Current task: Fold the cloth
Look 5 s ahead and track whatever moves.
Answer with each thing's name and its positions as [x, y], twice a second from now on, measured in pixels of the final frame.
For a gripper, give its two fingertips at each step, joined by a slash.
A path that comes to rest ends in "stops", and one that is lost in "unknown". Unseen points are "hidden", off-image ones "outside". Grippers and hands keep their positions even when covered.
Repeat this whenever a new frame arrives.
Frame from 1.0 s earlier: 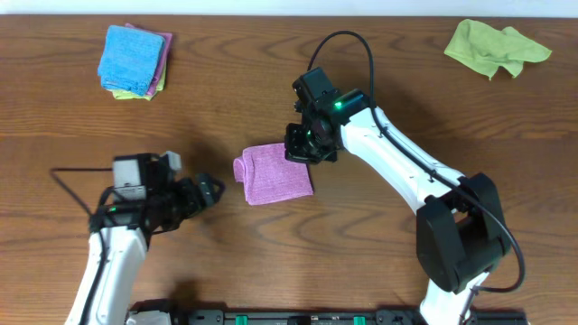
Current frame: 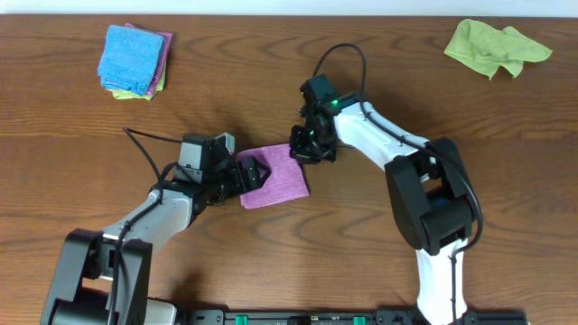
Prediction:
purple cloth: [272, 176] [263, 172] [177, 66] [128, 44] [115, 34] [118, 33] [120, 38] [123, 44] [122, 51] [120, 58] [119, 60]
robot's left gripper: [242, 181]/[272, 174] [256, 182]/[256, 182] [175, 52]/[176, 52] [128, 45]/[129, 44] [109, 21]/[110, 20] [111, 11]/[112, 10] [117, 32]/[117, 31] [123, 45]/[123, 44] [128, 64]/[127, 29] [100, 84]/[98, 45] [98, 130]/[122, 94]
robot's right gripper: [295, 161]/[295, 161] [303, 167]/[303, 167] [339, 147]/[339, 147] [339, 145]/[339, 145] [339, 154]/[339, 154] [335, 162]/[335, 162] [330, 163]/[330, 163] [328, 160]/[328, 160] [328, 160]/[328, 160] [323, 163]/[323, 163] [341, 164]/[341, 164]

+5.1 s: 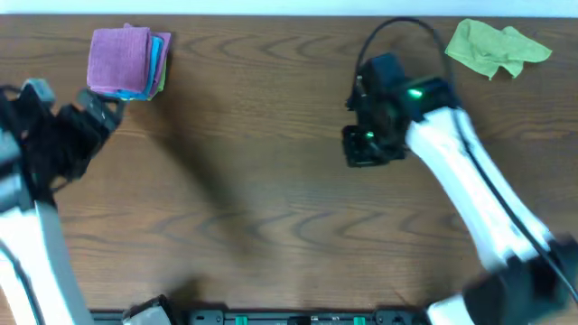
robot's left gripper: [94, 136]/[125, 104] [121, 245]/[181, 254] [116, 287]/[176, 298] [115, 247]/[176, 261] [143, 205]/[193, 211] [150, 209]/[196, 213] stops
robot's right gripper: [352, 161]/[354, 160] [402, 243]/[457, 223] [416, 278]/[470, 256] [416, 278]/[469, 257] [416, 278]/[469, 257] [416, 278]/[469, 257] [416, 278]/[469, 257] [417, 276]/[471, 254] [419, 198]/[477, 189] [395, 219]/[443, 211] [389, 224]/[435, 217]

